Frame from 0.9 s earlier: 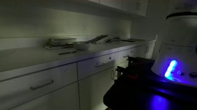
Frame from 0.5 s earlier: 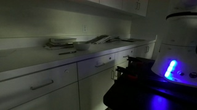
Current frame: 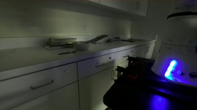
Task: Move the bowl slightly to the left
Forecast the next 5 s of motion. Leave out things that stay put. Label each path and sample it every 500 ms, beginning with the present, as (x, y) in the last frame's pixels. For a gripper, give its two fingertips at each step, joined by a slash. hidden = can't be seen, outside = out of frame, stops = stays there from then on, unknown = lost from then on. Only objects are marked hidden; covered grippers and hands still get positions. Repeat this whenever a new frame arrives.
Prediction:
white bowl: (82, 46) (82, 46) (82, 46) (82, 46) (82, 46) (84, 45) (77, 42) (72, 43) (66, 46) (64, 47) (64, 47)
gripper: outside (89, 28)/(78, 29) (81, 35)/(71, 38) (82, 40)/(73, 43) (79, 45)/(74, 48) (77, 47)/(77, 47) (69, 44)/(69, 44) (60, 41)/(60, 41) (57, 46)/(57, 46) (56, 45)/(52, 46) (49, 35)/(38, 36)

